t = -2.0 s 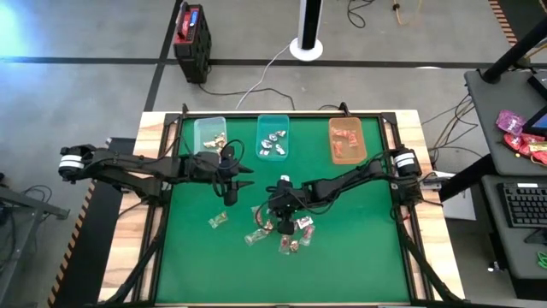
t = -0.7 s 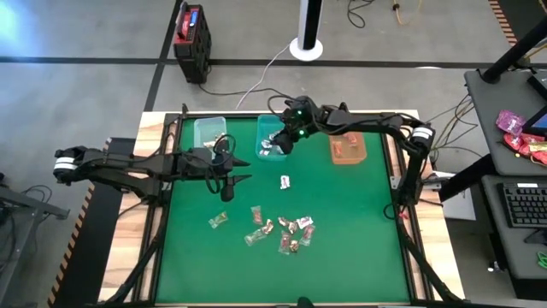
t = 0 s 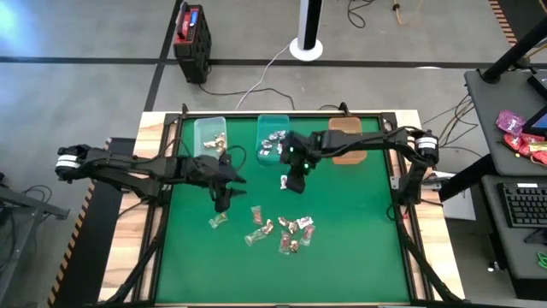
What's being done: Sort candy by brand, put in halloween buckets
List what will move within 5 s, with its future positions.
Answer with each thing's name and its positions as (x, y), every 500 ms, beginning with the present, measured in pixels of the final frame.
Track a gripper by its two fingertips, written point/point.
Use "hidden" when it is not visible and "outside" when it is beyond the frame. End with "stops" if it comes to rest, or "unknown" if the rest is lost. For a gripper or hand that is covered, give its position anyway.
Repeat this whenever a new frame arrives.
red candy in clear wrapper: (256, 215) (256, 215) (257, 215) (257, 215) (273, 198) (279, 197) (280, 194) (281, 193) hidden hidden hidden
robot's left gripper: (247, 183)/(246, 192) (256, 203)/(255, 213) (259, 211)/(255, 222) (258, 214)/(256, 219) (273, 195)/(273, 196) (277, 194)/(277, 195) (279, 192)/(279, 194) (280, 192)/(280, 194) (274, 182)/(273, 192) (269, 181)/(269, 192) (272, 198)/(269, 209)
robot's right gripper: (286, 183)/(288, 176) (300, 198)/(302, 189) (306, 195)/(310, 185) (306, 195)/(310, 185) (289, 197)/(292, 187) (283, 198)/(286, 190) (280, 196)/(282, 188) (280, 192)/(280, 191) (292, 180)/(292, 180) (327, 140)/(328, 139) (348, 133)/(349, 132)

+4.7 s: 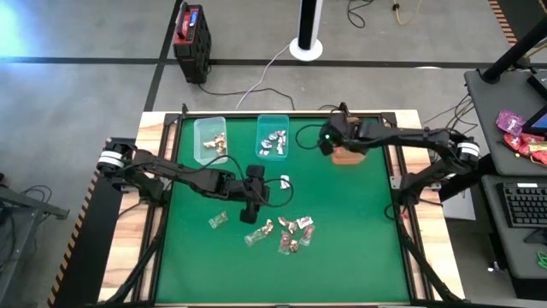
gold wrapped candy: (283, 222) (283, 222) (283, 222) (283, 222) (283, 222) (283, 222) (283, 216) (269, 195) hidden hidden hidden
robot's left gripper: (270, 189)/(268, 201) (273, 200)/(270, 211) (278, 207)/(274, 218) (285, 215)/(281, 226) (283, 220)/(281, 227) (283, 221)/(281, 225) (282, 215)/(280, 219) (266, 193)/(265, 197) (221, 144)/(222, 148) (211, 145)/(213, 150) (216, 150)/(219, 156)
robot's right gripper: (339, 133)/(339, 133) (347, 133)/(350, 132) (342, 137)/(348, 134) (336, 143)/(343, 139) (335, 144)/(342, 140) (335, 144)/(342, 140) (335, 145)/(342, 141) (335, 145)/(342, 141) (333, 145)/(340, 141) (332, 145)/(339, 141) (330, 148)/(337, 144)

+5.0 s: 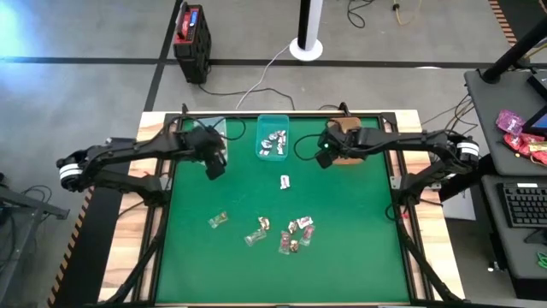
gold wrapped candy: (292, 227) (292, 227) (292, 227) (292, 227) (287, 224) (270, 202) (255, 167) (254, 166) (255, 165) (254, 158) (240, 143)
robot's left gripper: (216, 150)/(219, 156) (239, 178)/(240, 186) (245, 188)/(246, 196) (244, 189)/(245, 197) (247, 190)/(247, 199) (246, 189)/(247, 197) (245, 175)/(246, 184) (249, 166)/(251, 174) (251, 168)/(251, 169) (248, 161)/(248, 161) (236, 146)/(237, 146)
robot's right gripper: (330, 148)/(337, 144) (304, 181)/(307, 174) (298, 226)/(296, 218) (294, 231)/(293, 225) (290, 225)/(290, 224) (271, 205)/(271, 204) (257, 169)/(257, 168) (256, 168)/(256, 167) (256, 168)/(256, 167) (256, 169)/(257, 163) (260, 160)/(264, 150)

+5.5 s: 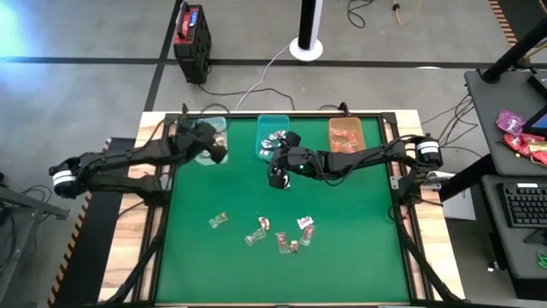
white wrapped candy: (285, 181) (285, 181) (285, 181) (285, 181) (285, 181) (284, 181) (276, 158) hidden hidden (269, 142) (269, 142)
robot's left gripper: (214, 133)/(214, 133) (210, 141)/(211, 142) (214, 142)/(218, 145) (236, 155)/(239, 161) (242, 162)/(244, 167) (243, 162)/(245, 168) (244, 164)/(246, 169) stops
robot's right gripper: (264, 158)/(267, 149) (265, 158)/(268, 149) (274, 171)/(277, 162) (285, 187)/(286, 178) (285, 187)/(286, 178) (284, 182)/(284, 181) (276, 169)/(276, 169) (271, 141)/(272, 140) (272, 149)/(275, 142) (300, 202)/(299, 196) (310, 220)/(309, 215)

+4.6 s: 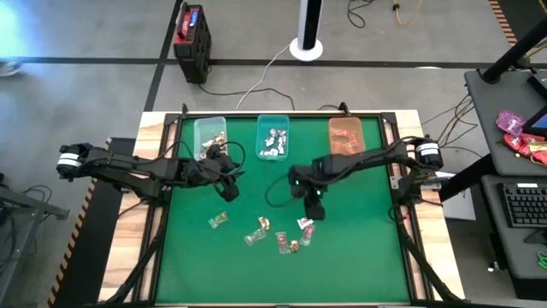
white wrapped candy: (304, 222) (304, 222) (303, 222) (298, 209) (277, 169) (276, 158) (274, 148) stops
robot's left gripper: (242, 166)/(244, 172) (244, 167)/(247, 173) (247, 169)/(249, 174) (247, 169)/(249, 174) (248, 169)/(250, 175) (244, 178)/(245, 184) (227, 202)/(228, 207) (215, 212)/(217, 218) (219, 214)/(220, 220) (218, 218)/(218, 222) (234, 216)/(234, 216)
robot's right gripper: (305, 209)/(304, 202) (310, 221)/(309, 215) (307, 220)/(307, 217) (303, 215)/(303, 215) (279, 159)/(279, 159) (274, 136)/(275, 134) (280, 141)/(283, 134) (286, 161)/(288, 153) (298, 171)/(301, 163) (299, 174)/(303, 167) (287, 185)/(289, 177)

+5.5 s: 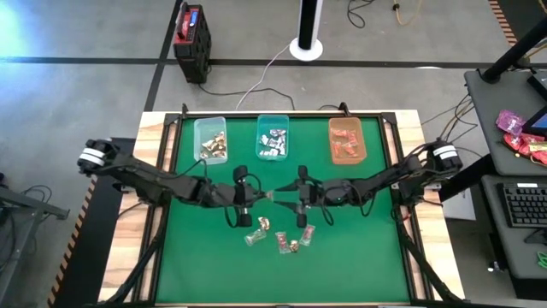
tan candy in clear wrapper: (269, 196) (273, 189) (277, 182) (279, 177) hidden hidden hidden hidden (341, 145) stops
robot's left gripper: (267, 195)/(267, 196) (272, 190)/(272, 190) (271, 187)/(272, 188) (267, 178)/(270, 189) (266, 178)/(270, 189) (266, 179)/(270, 191) (264, 214)/(262, 225) (268, 217)/(266, 227) (263, 220)/(263, 222) (257, 193)/(257, 193) (214, 140)/(214, 140)
robot's right gripper: (275, 200)/(275, 190) (273, 190)/(275, 181) (274, 187)/(274, 186) (286, 168)/(287, 168) (352, 135)/(352, 135) (347, 137)/(355, 135) (335, 148)/(344, 144) (327, 158)/(336, 153) (326, 159)/(335, 153) (326, 158)/(335, 153) (318, 155)/(327, 150)

